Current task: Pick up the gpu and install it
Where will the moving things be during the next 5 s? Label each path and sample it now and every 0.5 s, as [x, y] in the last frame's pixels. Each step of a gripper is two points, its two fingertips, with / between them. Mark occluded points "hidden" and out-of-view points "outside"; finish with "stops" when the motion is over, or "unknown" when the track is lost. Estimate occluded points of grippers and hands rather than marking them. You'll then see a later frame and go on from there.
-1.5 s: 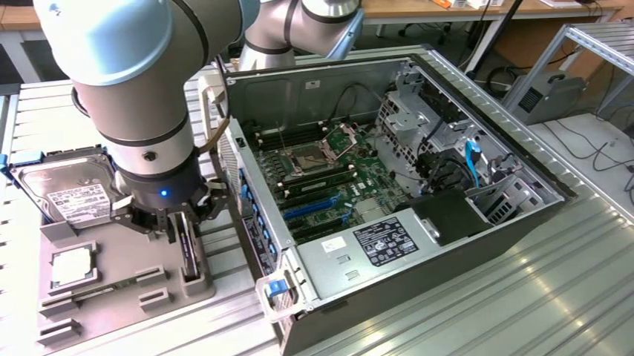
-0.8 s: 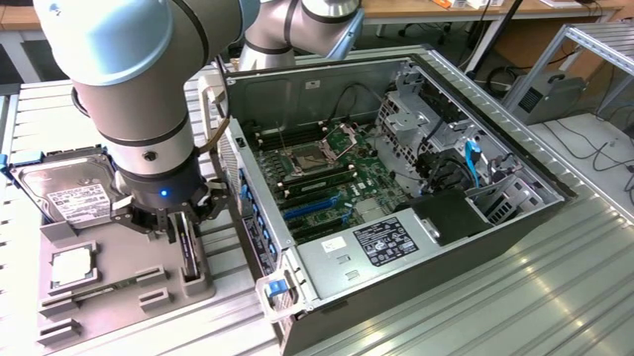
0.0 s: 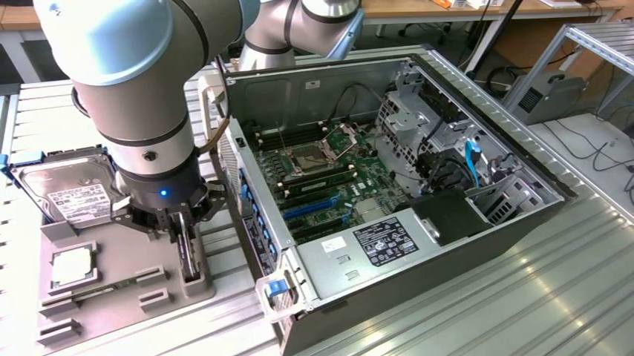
graphics card: [183, 243] [183, 243] [183, 243] [183, 243] [184, 242] [184, 242] [184, 240] [183, 237] [182, 233] [180, 227] [178, 220]
gripper: [194, 234]/[181, 237] [194, 234]/[181, 237] [194, 234]/[181, 237] [193, 234]/[181, 237] [193, 234]/[180, 237] [193, 233]/[180, 237] [192, 231]/[179, 235] [192, 228]/[178, 232] [190, 224]/[177, 227] [189, 218]/[175, 222] [187, 212]/[173, 215]

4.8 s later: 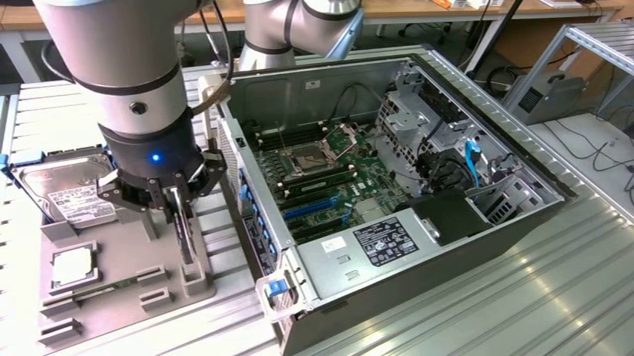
graphics card: [179, 223] [177, 215] [175, 206] [173, 198] [170, 190] [168, 183] [166, 176] [165, 172] [163, 168] [162, 161] [160, 156]
gripper: [188, 215]/[174, 218] [186, 208]/[172, 211] [184, 200]/[169, 203] [181, 191]/[166, 195] [179, 180]/[163, 184] [176, 172]/[160, 175] [175, 166]/[158, 169] [173, 160]/[156, 164] [172, 156]/[154, 159] [170, 149]/[152, 153] [168, 142]/[150, 146]

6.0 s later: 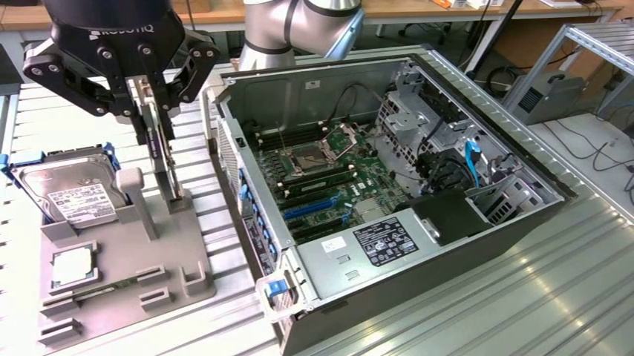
graphics card: [158, 148] [159, 148] [163, 147] [171, 145] [180, 142] [189, 139] [198, 137] [207, 134] [216, 132] [224, 129] [233, 127]
gripper: [167, 136]/[148, 139] [168, 135]/[149, 139] [171, 134]/[152, 138] [178, 133]/[160, 136] [187, 131]/[169, 134] [194, 129]/[177, 132] [206, 126]/[188, 129] [214, 124]/[197, 127] [223, 121]/[207, 124] [231, 119]/[214, 122] [238, 116]/[222, 119]

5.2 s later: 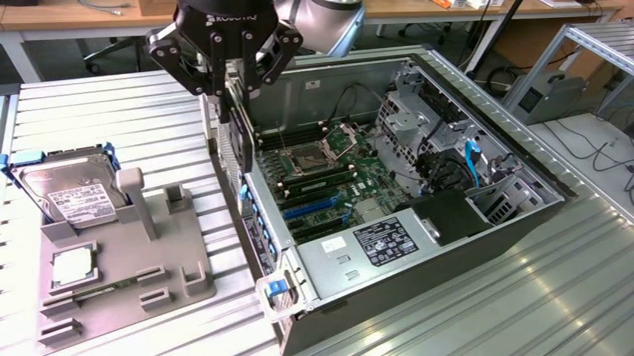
graphics card: [236, 126] [244, 123] [251, 121] [259, 119] [267, 117] [274, 116] [279, 114] [284, 113] [286, 112] [288, 112] [293, 111]
gripper: [242, 115]/[226, 118] [251, 113]/[235, 116] [257, 111]/[242, 113] [265, 108]/[250, 111] [270, 107]/[255, 109] [275, 105]/[261, 107] [281, 103]/[267, 106] [285, 102]/[271, 105] [289, 101]/[275, 103] stops

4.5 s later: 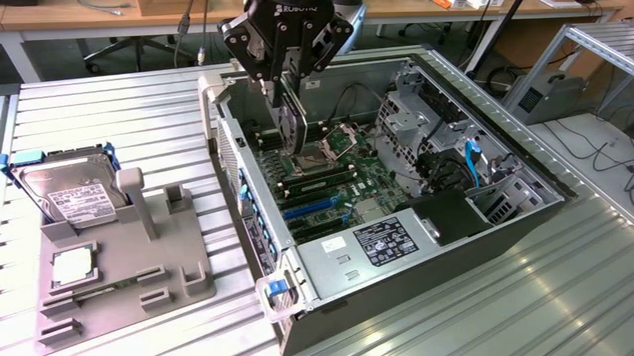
graphics card: [288, 112] [293, 111] [302, 109] [314, 107] [327, 105] [338, 103] [347, 100] [356, 99] [365, 97] [374, 95] [382, 94]
gripper: [290, 101]/[276, 103] [293, 100]/[280, 103] [302, 99]/[288, 101] [313, 97]/[300, 99] [325, 95]/[312, 97] [338, 93]/[326, 95] [349, 91]/[337, 93] [359, 89]/[347, 91] [368, 88]/[356, 90] [378, 86]/[367, 88] [385, 85]/[374, 87]

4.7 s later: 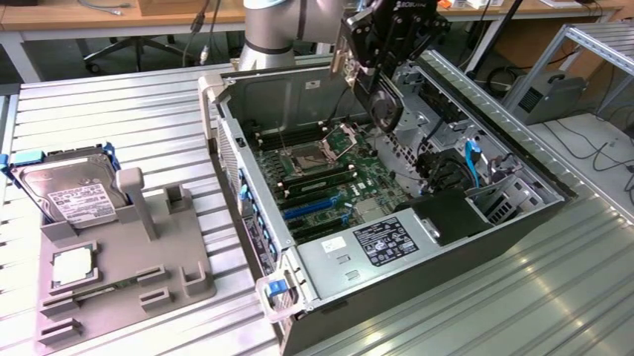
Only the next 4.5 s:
graphics card: [377, 94] [384, 93] [391, 92] [397, 91] [403, 89] [409, 87] stops
gripper: [381, 85]/[369, 87] [388, 84]/[377, 86] [393, 83]/[383, 85] [401, 82]/[391, 84] [408, 81]/[397, 83] [413, 80]/[403, 82] stops

